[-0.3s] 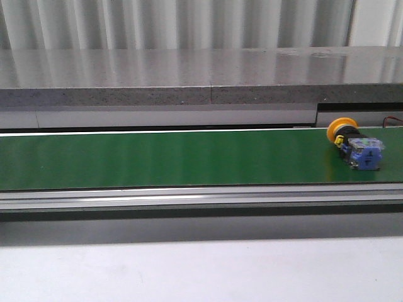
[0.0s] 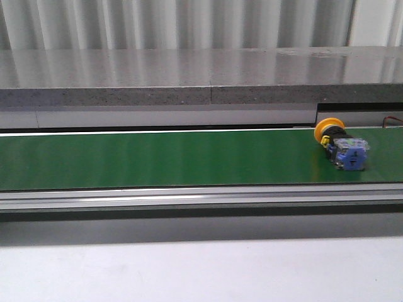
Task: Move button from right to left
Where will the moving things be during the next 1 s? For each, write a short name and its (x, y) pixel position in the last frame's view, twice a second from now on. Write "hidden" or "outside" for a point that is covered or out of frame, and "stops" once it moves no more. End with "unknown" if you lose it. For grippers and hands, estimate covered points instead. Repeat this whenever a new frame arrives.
yellow push button with blue base: (341, 144) (321, 145) (300, 145)

